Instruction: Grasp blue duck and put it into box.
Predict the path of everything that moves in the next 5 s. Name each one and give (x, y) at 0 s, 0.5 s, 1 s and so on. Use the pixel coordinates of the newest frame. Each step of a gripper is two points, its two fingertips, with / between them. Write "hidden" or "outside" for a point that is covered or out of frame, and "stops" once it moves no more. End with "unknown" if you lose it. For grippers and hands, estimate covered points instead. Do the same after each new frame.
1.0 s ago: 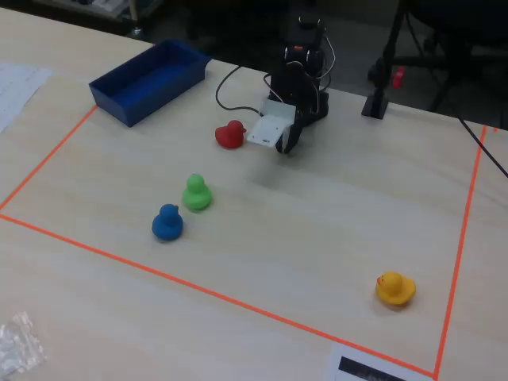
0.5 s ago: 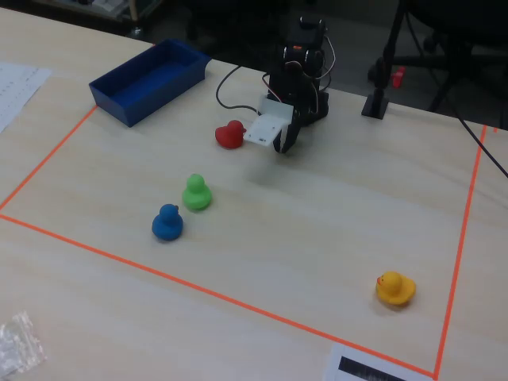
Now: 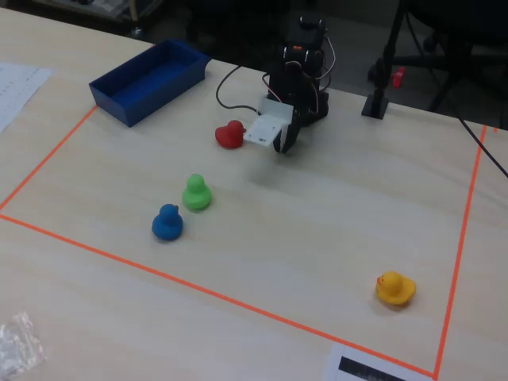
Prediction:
blue rubber duck: (167, 223) (167, 223) (167, 223) (166, 223) (164, 222) (162, 221) (127, 149) (130, 29) (163, 44) (166, 76) (168, 81)
gripper: (280, 153)/(280, 153) (267, 139)/(269, 141) (139, 84)/(157, 95) (135, 184)/(152, 201) (144, 216)/(161, 235) (153, 223)/(167, 238) (108, 151)/(109, 154) (127, 30)/(126, 33) (165, 38)/(164, 40) (153, 54)/(144, 69) (152, 93)/(152, 93)

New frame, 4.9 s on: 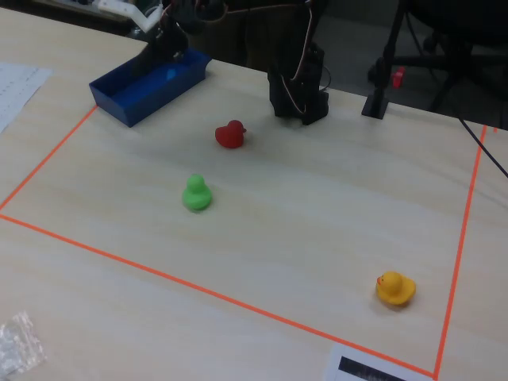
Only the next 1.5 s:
gripper: (129, 72)/(129, 72) (280, 141)/(280, 141) (287, 156)/(287, 156) (285, 154)/(285, 154)

